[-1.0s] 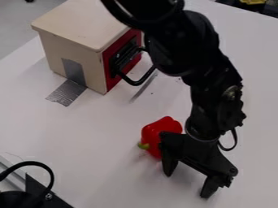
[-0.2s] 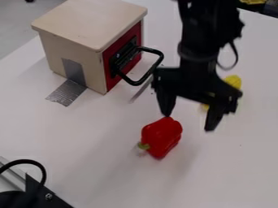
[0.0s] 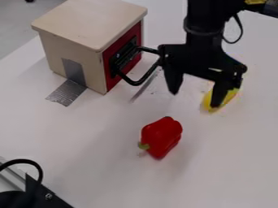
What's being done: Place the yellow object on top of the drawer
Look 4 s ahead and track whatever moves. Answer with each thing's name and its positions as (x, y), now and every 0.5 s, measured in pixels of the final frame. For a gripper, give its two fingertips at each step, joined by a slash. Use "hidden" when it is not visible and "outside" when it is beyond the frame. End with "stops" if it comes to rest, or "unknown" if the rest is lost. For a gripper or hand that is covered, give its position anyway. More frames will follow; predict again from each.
yellow corn cob: (222, 93) (222, 93) (216, 88) (178, 67) (139, 47) (101, 27) (96, 21) (100, 19) (102, 17)
black robot gripper: (174, 94)/(214, 107) (194, 86)/(225, 100) (201, 92)/(223, 103) (164, 73)/(185, 83) (126, 53)/(148, 63) (88, 33)/(110, 43) outside outside outside

